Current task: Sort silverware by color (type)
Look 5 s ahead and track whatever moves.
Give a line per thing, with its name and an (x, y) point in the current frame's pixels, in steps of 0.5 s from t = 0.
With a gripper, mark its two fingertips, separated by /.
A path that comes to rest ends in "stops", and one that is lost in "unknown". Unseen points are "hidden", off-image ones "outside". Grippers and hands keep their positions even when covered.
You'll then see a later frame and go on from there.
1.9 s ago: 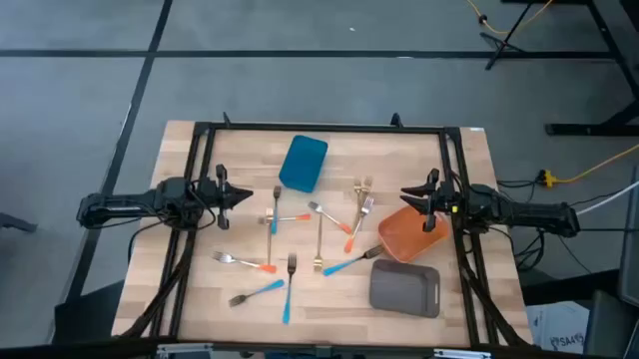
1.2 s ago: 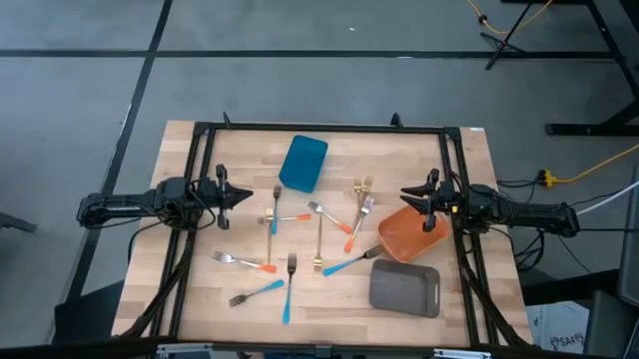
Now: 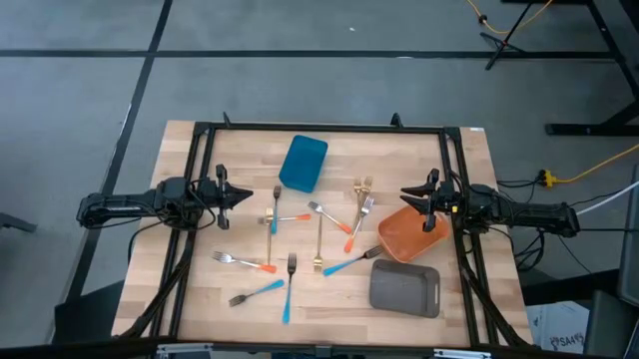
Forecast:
robot's right gripper: (401, 196)/(401, 191) (401, 196)/(402, 190) (402, 189)/(404, 184) (403, 190)/(407, 176) (410, 188)/(412, 172) (413, 179)/(416, 160) (389, 179)/(390, 155) (344, 201)/(341, 178) (335, 243)/(329, 223) (342, 265)/(334, 246) (348, 270)/(339, 253)

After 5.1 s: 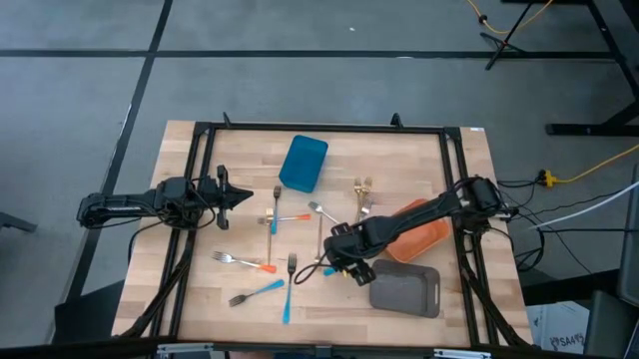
robot's right gripper: (348, 271)/(340, 254) (350, 275)/(343, 258) (351, 277)/(344, 260) (351, 276)/(344, 259) (351, 275)/(344, 259) (349, 272)/(345, 262) (348, 270)/(345, 262) (348, 271)/(345, 264) (347, 269)/(345, 265) (344, 264)/(344, 264) (337, 259)/(337, 259)

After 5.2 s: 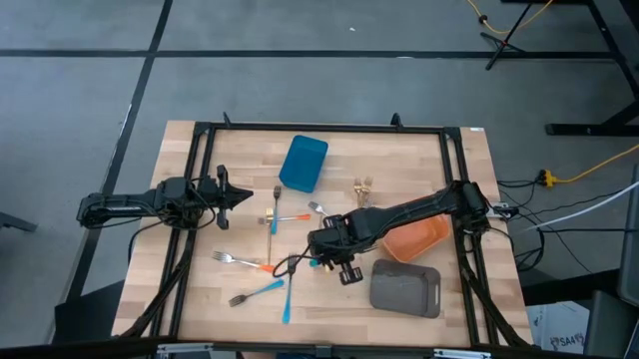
dark fork with blue handle: (341, 253) (355, 260) (369, 266) (398, 276) (407, 286) (410, 288) (412, 289) (412, 289) (411, 289) (411, 289) hidden
gray tray: (404, 288) (404, 288) (404, 288) (404, 288) (404, 288) (413, 292) (422, 295) stops
robot's right gripper: (334, 257)/(334, 257) (343, 262)/(343, 262) (367, 268)/(367, 268) (389, 270)/(389, 269) (403, 281)/(403, 281) (404, 288)/(404, 288) (406, 285)/(406, 285) (406, 284)/(406, 284) (407, 285)/(410, 280) (414, 280)/(419, 271) (404, 265)/(404, 256)

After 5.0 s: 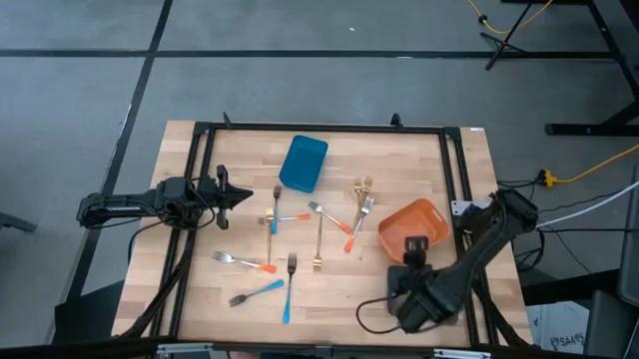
silver fork with orange handle: (330, 217) (330, 217) (330, 217) (330, 217) (330, 217) (330, 217) (331, 217) (331, 215) (332, 213) (335, 209) (334, 202)
robot's right gripper: (404, 265)/(404, 256) (392, 238)/(390, 228) (357, 219)/(357, 210) (332, 209)/(333, 201) (323, 215)/(324, 207) (322, 212)/(324, 204) (322, 213)/(324, 205) (323, 215)/(324, 208) (324, 212)/(324, 211) (327, 210)/(327, 210) (328, 204)/(328, 204)

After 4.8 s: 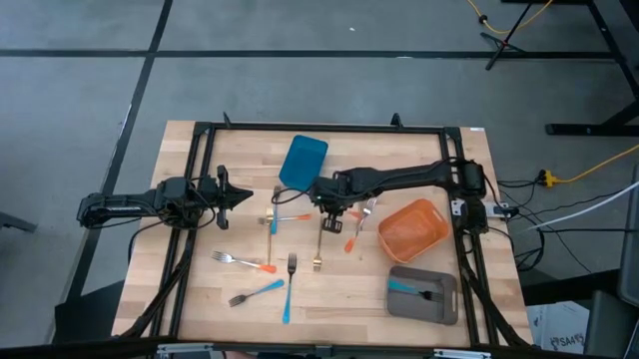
silver fork with orange handle: (336, 206) (329, 195) (310, 168) (309, 166) (310, 160) (309, 164) (308, 168) stops
robot's left gripper: (254, 194)/(254, 194) (254, 194)/(254, 194) (254, 194)/(254, 194) (254, 194)/(254, 194) (254, 194)/(254, 194) (254, 194)/(254, 194) (254, 194)/(254, 194) (254, 194)/(254, 194) (253, 191)/(253, 191) (252, 186)/(252, 191) (247, 179)/(247, 185)
robot's right gripper: (328, 207)/(328, 207) (320, 193)/(320, 193) (303, 160)/(303, 160) (305, 159)/(305, 159) (307, 151)/(307, 151) (307, 150)/(308, 150) (306, 151)/(308, 151) (306, 151)/(308, 151) (306, 150)/(308, 150) (345, 148)/(346, 146) (389, 182)/(390, 179)

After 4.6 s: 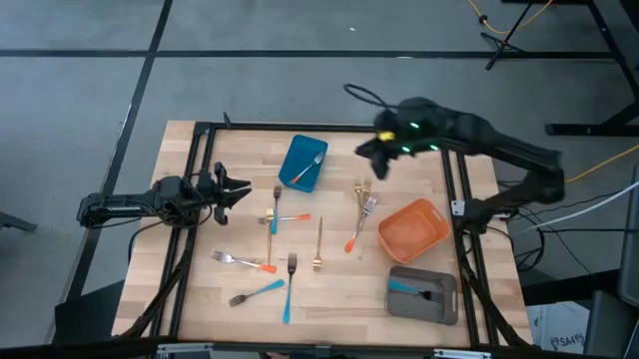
robot's left gripper: (251, 184)/(251, 190) (247, 179)/(247, 185) (271, 187)/(271, 193) (297, 236)/(299, 240) (290, 273)/(295, 277) (287, 279)/(293, 282) (290, 277)/(295, 280) (289, 279)/(294, 282) (289, 280)/(295, 283) (290, 278)/(293, 280) (293, 275)/(293, 275)
robot's right gripper: (358, 153)/(359, 150) (389, 188)/(390, 185) (380, 201)/(380, 198) (380, 204)/(380, 201) stops

